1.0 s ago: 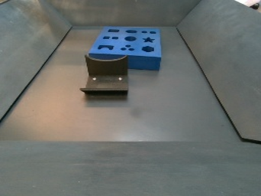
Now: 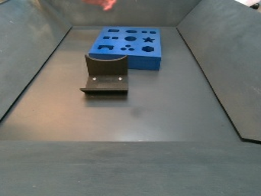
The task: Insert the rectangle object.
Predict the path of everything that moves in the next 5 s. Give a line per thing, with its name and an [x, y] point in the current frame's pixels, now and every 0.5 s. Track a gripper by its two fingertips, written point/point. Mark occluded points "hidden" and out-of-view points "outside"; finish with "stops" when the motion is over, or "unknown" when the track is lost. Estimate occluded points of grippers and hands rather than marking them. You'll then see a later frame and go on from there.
light blue rectangular block: hidden hidden hidden hidden [131, 0] [126, 0] [119, 1] [115, 3] [111, 7] [110, 15] [111, 17]
robot gripper: outside outside outside outside outside outside outside [114, 1]/[115, 0] [110, 5]/[112, 3] [108, 14]/[110, 11] [109, 16]/[111, 13]

